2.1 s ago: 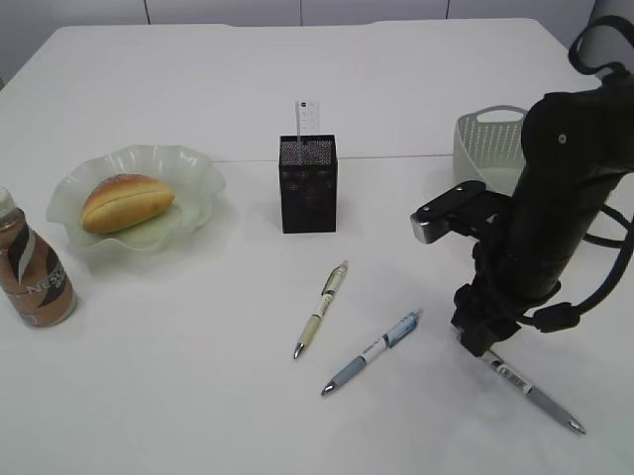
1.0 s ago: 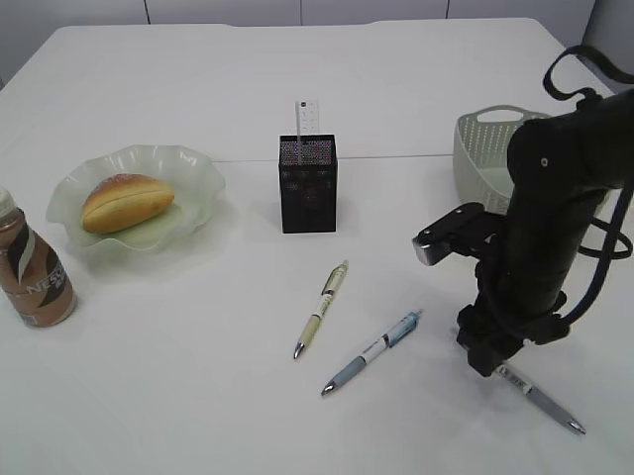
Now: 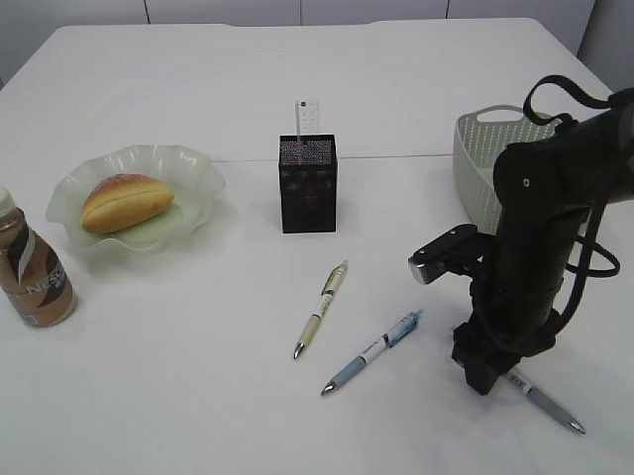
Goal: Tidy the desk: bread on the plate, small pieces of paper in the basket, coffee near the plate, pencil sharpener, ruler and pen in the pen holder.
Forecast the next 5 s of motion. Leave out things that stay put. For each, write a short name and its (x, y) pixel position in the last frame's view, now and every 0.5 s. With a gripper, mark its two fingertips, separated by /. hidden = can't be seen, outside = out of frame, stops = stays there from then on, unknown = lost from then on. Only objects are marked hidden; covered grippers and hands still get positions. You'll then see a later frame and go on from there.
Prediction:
grey pen: (519, 380) (518, 381) (517, 384) (498, 350) (454, 268) (389, 169) (340, 73) (330, 44) (320, 61) (317, 80) (308, 101)
robot's right gripper: (481, 390)/(510, 360) (492, 398)/(516, 372) (502, 387)/(508, 381) (505, 367)/(511, 362) (446, 271)/(453, 268) (378, 165)/(384, 161) (320, 35)/(328, 33) (326, 40)/(333, 39) (317, 58)/(325, 57) (313, 79)/(320, 78) (309, 91)/(317, 90)

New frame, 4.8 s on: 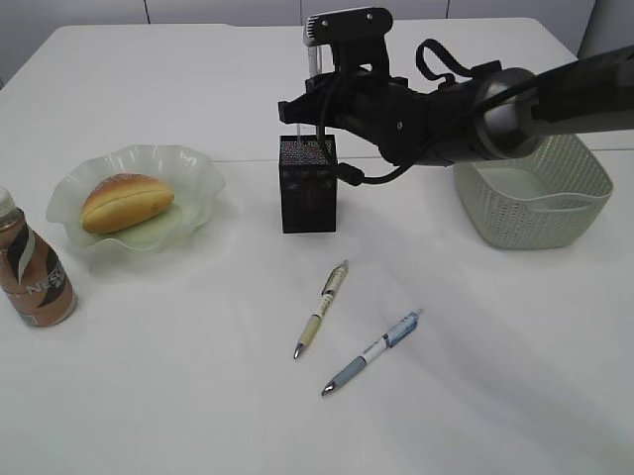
grey pen: (317, 97) (295, 108) (295, 116) (300, 164) (301, 172) stops
robot's right gripper: (313, 91)/(320, 89) (290, 102)/(297, 100) (287, 106)/(298, 103) (281, 118)/(308, 115) (270, 43)/(302, 42) (325, 190)/(357, 183) (411, 259)/(452, 257) (402, 360)/(444, 366) (349, 319)/(385, 334) (351, 314)/(382, 335) (363, 330)/(396, 350)

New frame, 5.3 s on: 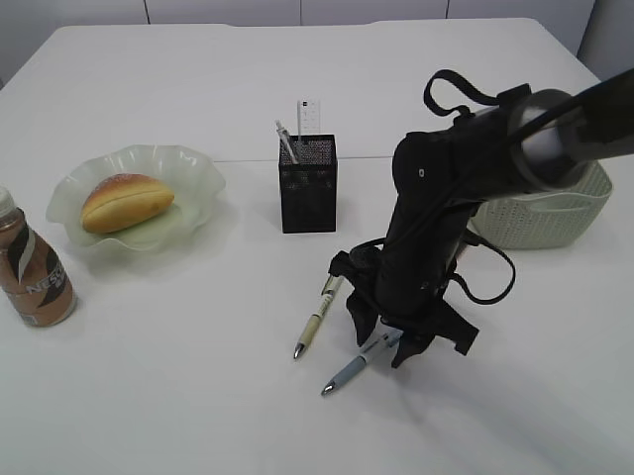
blue pen: (372, 352) (372, 352) (372, 352) (372, 352) (372, 353) (373, 355) (373, 358) (377, 359) (390, 356) (391, 319) (379, 226)
robot's right gripper: (365, 343)/(397, 363) (364, 340)/(396, 361) (366, 339)/(397, 361) (369, 341)/(401, 363) (375, 341)/(407, 362) (383, 341)/(415, 362) (382, 347)/(413, 369) (384, 349)/(406, 365) (398, 345)/(407, 350) (397, 326)/(407, 327) (371, 220)/(380, 219)

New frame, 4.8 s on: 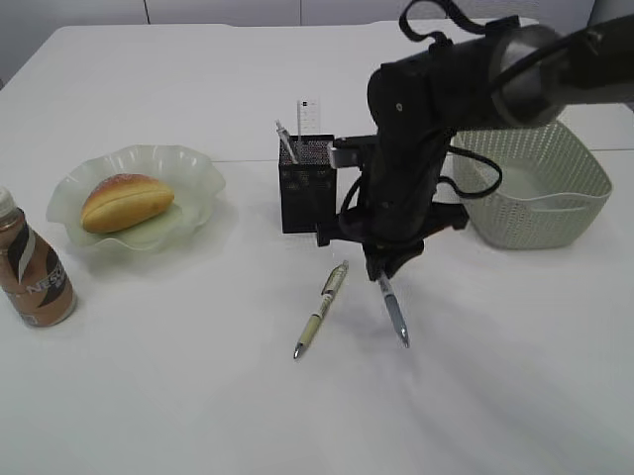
blue pen: (383, 281) (375, 166) (376, 111) (338, 87) (299, 62) (295, 77) (323, 93) (323, 121) (299, 127) (304, 157) (302, 172)
robot's right gripper: (379, 279)/(388, 278) (366, 151)/(375, 150) (371, 109)/(380, 105) (329, 92)/(337, 88) (298, 57)/(306, 55) (292, 64)/(300, 62) (319, 85)/(327, 83) (321, 111)/(328, 109) (299, 117)/(306, 114) (294, 120)/(311, 114) (298, 112)/(333, 102)

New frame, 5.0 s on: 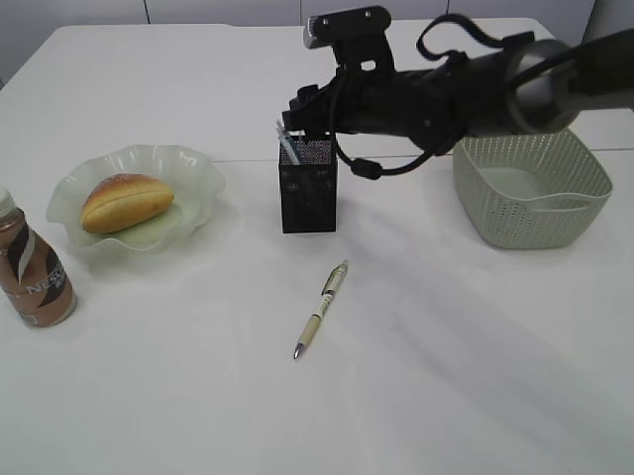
robot's right gripper: (298, 112)/(333, 102) (349, 79)/(392, 68) (346, 200)/(396, 196) (333, 271)/(382, 276) (304, 271)/(349, 283) (307, 262)/(350, 276) (308, 287)/(350, 299) (325, 287)/(367, 295) (317, 292)/(359, 302) stops

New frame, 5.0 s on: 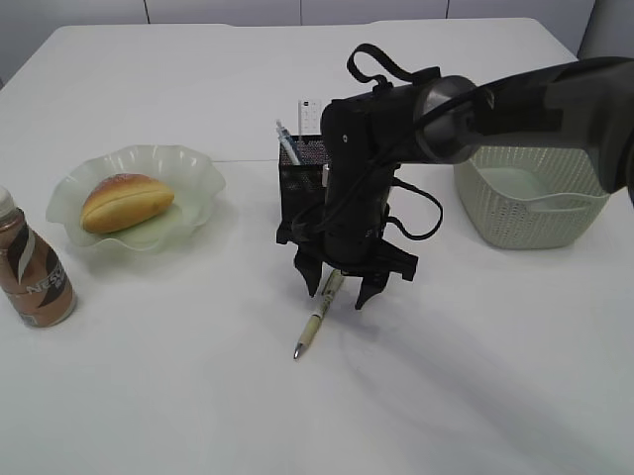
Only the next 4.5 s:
beige pen: (321, 310) (321, 310) (325, 311) (333, 313) (340, 316) (352, 295) (365, 275) (351, 174) (344, 134) (338, 95)
robot's right gripper: (317, 290)/(358, 301) (314, 294)/(354, 306) (326, 309)/(368, 319) (325, 309)/(367, 319) (341, 315)/(348, 317) (352, 323)/(359, 324) (356, 294)/(363, 292) (347, 172)/(353, 170) (336, 127)/(343, 125) (336, 96)/(343, 94)

